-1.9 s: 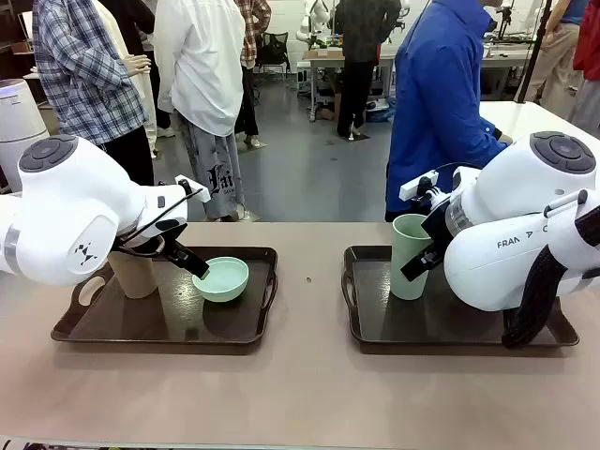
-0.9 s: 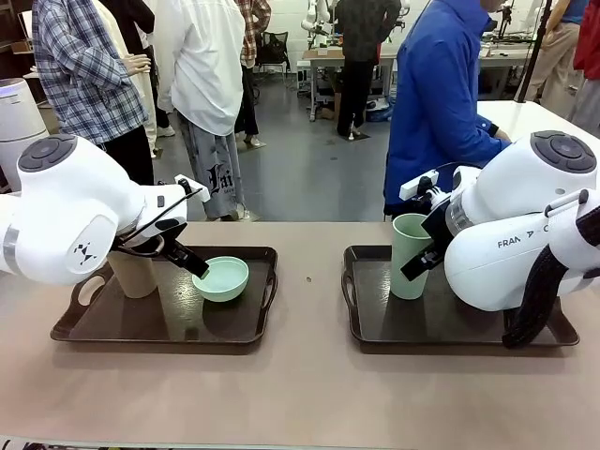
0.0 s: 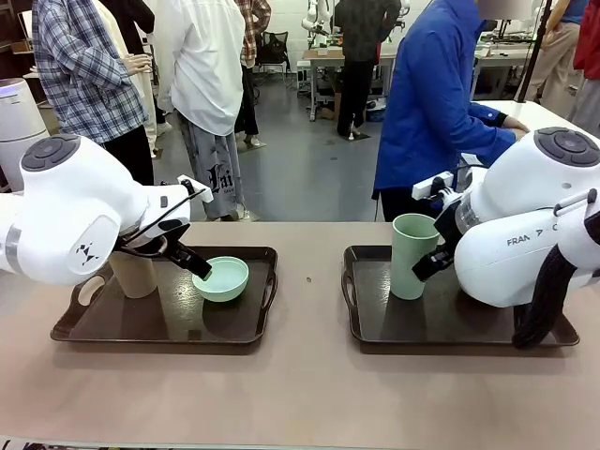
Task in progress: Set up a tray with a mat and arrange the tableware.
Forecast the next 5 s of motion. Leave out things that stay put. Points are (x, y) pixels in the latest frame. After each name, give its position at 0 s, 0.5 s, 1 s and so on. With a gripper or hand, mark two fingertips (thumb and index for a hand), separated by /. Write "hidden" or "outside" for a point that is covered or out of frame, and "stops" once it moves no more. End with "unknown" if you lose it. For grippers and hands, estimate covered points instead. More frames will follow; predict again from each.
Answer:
beige cloth mat: hidden hidden hidden hidden (347, 151) (285, 156) (244, 169) (204, 181) (192, 188) (198, 189) (188, 190)
hand on the left: (531, 136)/(538, 143) (511, 131)/(517, 140) (451, 134)/(453, 143) (392, 136)/(389, 145) (333, 138)/(328, 145) (276, 137)/(271, 139) (234, 150)/(229, 151) (192, 163)/(187, 163) (175, 172)/(168, 172) (175, 178)/(165, 180) (163, 178)/(152, 182)
hand on the right: (527, 129)/(532, 134) (512, 117)/(518, 124) (461, 124)/(466, 132) (410, 132)/(414, 140) (358, 139)/(360, 148) (304, 148)/(305, 158) (265, 162)/(268, 171) (226, 176)/(230, 184) (218, 181)/(222, 189) (229, 180)/(234, 189) (221, 180)/(226, 188)
robot's left gripper: (205, 275)/(176, 255) (196, 289)/(159, 268) (156, 264)/(118, 263) (85, 211)/(78, 236) (61, 232)/(59, 262) (56, 240)/(50, 273) (52, 241)/(45, 274) (50, 232)/(40, 264) (52, 237)/(43, 269) stops
robot's right gripper: (452, 258)/(417, 277) (501, 283)/(450, 295) (553, 265)/(498, 254) outside/(595, 219) outside outside outside outside stops

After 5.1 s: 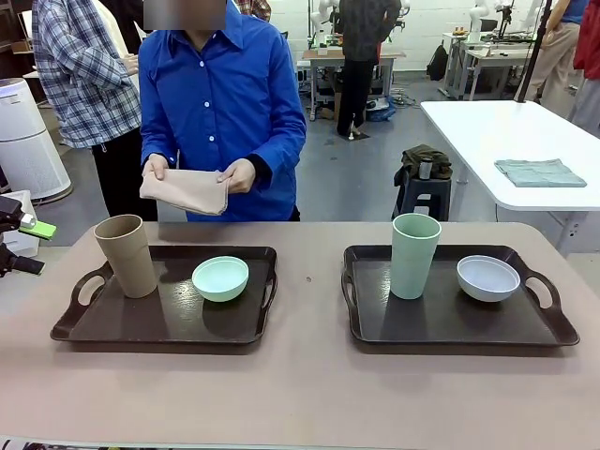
beige cloth mat: (185, 190) (184, 186) (198, 173) (211, 158) (212, 153) (223, 162) (221, 177) (220, 182) (218, 177) (215, 170) (208, 162)
hand on the left: (160, 178)/(149, 182) (160, 173)/(148, 176) (175, 152)/(167, 156) (185, 129)/(181, 137) (176, 136)/(169, 143) (185, 141)/(180, 148) (210, 128)/(205, 136) (218, 123)/(212, 131) (209, 124)/(203, 132) (193, 127)/(189, 135) (174, 121)/(173, 129)
hand on the right: (218, 180)/(223, 188) (219, 175)/(224, 184) (229, 171)/(231, 181) (235, 160)/(232, 172) (238, 130)/(230, 143) (226, 118)/(222, 127) (221, 124)/(219, 131) (219, 127)/(216, 135) outside outside outside
robot's left gripper: (52, 237)/(43, 269) (52, 237)/(43, 269) (51, 237)/(43, 268) (49, 229)/(38, 232) (30, 224)/(34, 209) outside/(16, 225) outside/(11, 225) outside/(35, 219) (32, 248)/(66, 222) (55, 252)/(80, 229) (68, 256)/(97, 235)
robot's right gripper: outside outside outside (598, 251)/(579, 226) (474, 193)/(437, 191) (389, 200)/(339, 207) (382, 193)/(332, 195) (359, 201)/(309, 203) (283, 213)/(231, 215) (271, 230)/(222, 232) (262, 238)/(215, 238)

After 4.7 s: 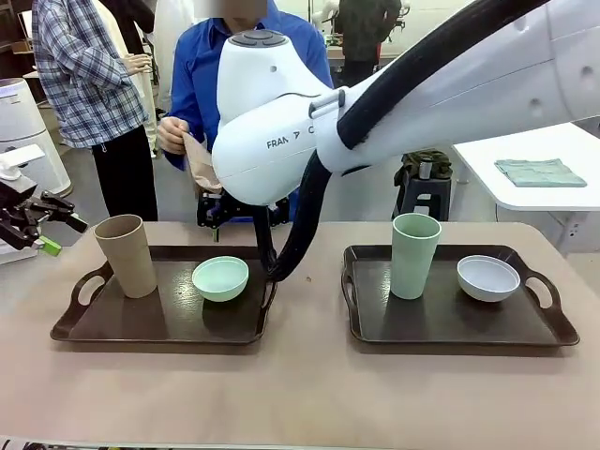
tall brown cup: (127, 256) (127, 256) (127, 256) (128, 256) (131, 257) (134, 258) (137, 257) (128, 250) (105, 231) (82, 213) (64, 199)
mint green bowl: (220, 278) (220, 278) (220, 278) (220, 278) (220, 278) (220, 278) (218, 279) (214, 272) (210, 253) (206, 234) (204, 224)
beige cloth mat: (214, 167) (203, 159) (193, 149) (189, 138) (201, 143) (210, 141) (220, 146) (222, 156) (219, 159) (216, 162) (214, 164)
hand on the left: (187, 128)/(184, 136) (166, 116)/(165, 125) (149, 97)/(149, 106) (164, 60)/(160, 66) (204, 66)/(199, 75) (208, 82)/(205, 92) (209, 100)/(208, 107) (204, 90)/(199, 97) (197, 92)/(192, 97) (190, 94)/(186, 97) (163, 90)/(162, 95)
hand on the right: outside outside outside outside outside (207, 74)/(202, 79) (216, 83)/(214, 89) (218, 102)/(221, 110) (207, 100)/(210, 109) (195, 98)/(199, 109) (187, 97)/(192, 109)
robot's left gripper: (59, 252)/(85, 230) (67, 255)/(95, 234) (65, 255)/(93, 234) (85, 258)/(108, 235) (107, 269)/(129, 245) (120, 270)/(142, 246) (144, 262)/(145, 261) (134, 268)/(148, 251) (126, 264)/(144, 243) (83, 233)/(105, 208) (57, 215)/(79, 186)
robot's right gripper: (264, 236)/(216, 236) (262, 236)/(216, 237) (262, 238)/(216, 239) (265, 251)/(220, 254) (263, 264)/(220, 268) (257, 279)/(221, 283) (249, 278)/(227, 281) (241, 274)/(237, 274) (237, 265)/(235, 265) (227, 219)/(225, 219) (244, 224)/(242, 225)

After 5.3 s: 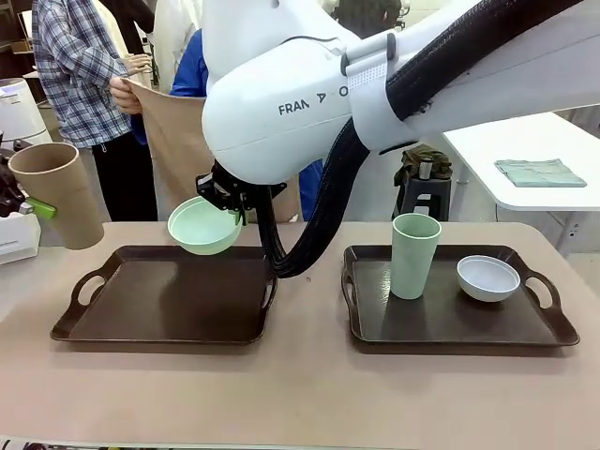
tall brown cup: (59, 195) (60, 194) (60, 194) (60, 194) (60, 194) (60, 194) (60, 194) (60, 194) (75, 204) (93, 216) (107, 225)
mint green bowl: (205, 225) (205, 224) (204, 224) (204, 224) (204, 224) (204, 224) (204, 224) (204, 224) (212, 227) (221, 233) (222, 247)
beige cloth mat: (214, 164) (195, 211) (171, 254) (156, 289) (160, 310) stops
hand on the left: (127, 82)/(131, 91) (102, 163)/(100, 173) (56, 248)/(51, 256) (22, 315)/(13, 318) (70, 277)/(63, 286) (117, 246)/(108, 252) (152, 223)/(143, 228) (184, 199)/(176, 205) (193, 204)/(186, 210) (195, 215)/(189, 221) (193, 219)/(187, 224)
hand on the right: outside (276, 226)/(281, 237) (262, 259)/(260, 269) (252, 311)/(248, 322) (277, 290)/(279, 302) (281, 245)/(285, 258) (284, 222)/(286, 232) (289, 204)/(288, 212) outside outside outside
robot's left gripper: (55, 214)/(77, 186) (56, 213)/(78, 185) (56, 213)/(78, 185) (56, 213)/(78, 185) (56, 213)/(78, 185) (56, 213)/(78, 185) (56, 213)/(78, 185) (56, 213)/(78, 185) (59, 216)/(80, 188) (90, 236)/(109, 209) (109, 247)/(126, 221)
robot's right gripper: (240, 220)/(238, 220) (239, 218)/(237, 219) (239, 218)/(237, 218) (239, 218)/(237, 218) (239, 218)/(237, 218) (239, 218)/(237, 218) (239, 218)/(237, 218) (239, 218)/(237, 218) (243, 222)/(241, 222) (250, 229)/(248, 229) (252, 253)/(250, 253)

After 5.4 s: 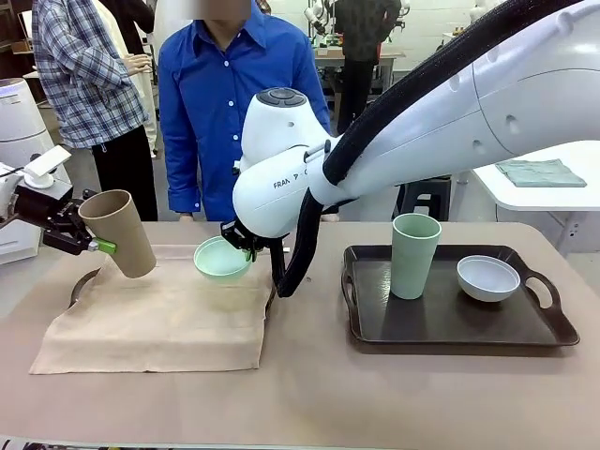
tall brown cup: (119, 233) (124, 239) (139, 251) stops
mint green bowl: (223, 259) (224, 266) (222, 278) stops
hand on the left: (191, 222)/(185, 226) (196, 222)/(189, 226) (211, 222)/(203, 226) outside outside outside outside outside outside outside outside
hand on the right: (323, 219)/(330, 223) (327, 217)/(334, 221) (339, 217)/(346, 221) outside outside outside outside outside outside outside outside
robot's left gripper: (114, 250)/(131, 224) (117, 254)/(134, 229) (135, 264)/(149, 240) (139, 267)/(153, 243) (127, 271)/(142, 246) (102, 279)/(112, 254) (69, 267)/(67, 240) (75, 230)/(61, 203) (110, 212)/(88, 184) (102, 210)/(78, 183) (103, 210)/(80, 183)
robot's right gripper: (249, 256)/(247, 256) (249, 263)/(248, 263) (247, 275)/(245, 275) (265, 271)/(231, 273) (272, 267)/(241, 271) (282, 257)/(236, 264) (316, 255)/(266, 258) (357, 253)/(297, 251) (380, 250)/(317, 242) stops

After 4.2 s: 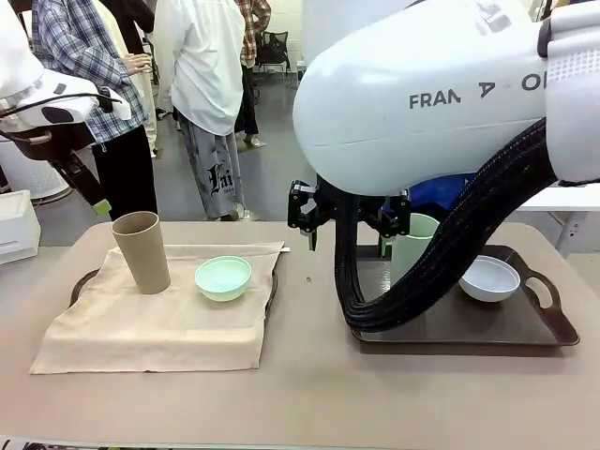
gray-green cloth mat: (540, 172) hidden hidden hidden hidden (444, 163) (417, 175) (413, 180) (420, 182) (427, 184) (417, 180)
hand on the left: outside outside outside outside outside (452, 150)/(450, 158) (412, 158)/(409, 167) (398, 163)/(394, 172) (403, 163)/(398, 172) (407, 163)/(401, 172) (397, 157)/(392, 167)
hand on the right: outside outside outside outside outside (455, 142)/(469, 149) (439, 154)/(450, 160) (440, 162)/(449, 170) (449, 165)/(455, 176) (458, 168)/(461, 182) (450, 168)/(452, 182)
robot's left gripper: (104, 211)/(81, 184) (103, 210)/(80, 183) (103, 211)/(80, 185) (119, 236)/(78, 223) (122, 212)/(74, 210) (125, 216)/(78, 213) (128, 207)/(91, 225) (117, 153)/(99, 195) (80, 152)/(67, 200) (45, 151)/(31, 202) (38, 159)/(20, 209)
robot's right gripper: (377, 252)/(315, 245) (377, 253)/(314, 246) (378, 252)/(315, 246) (481, 232)/(411, 234) outside/(552, 225) outside/(536, 231) outside outside outside outside outside

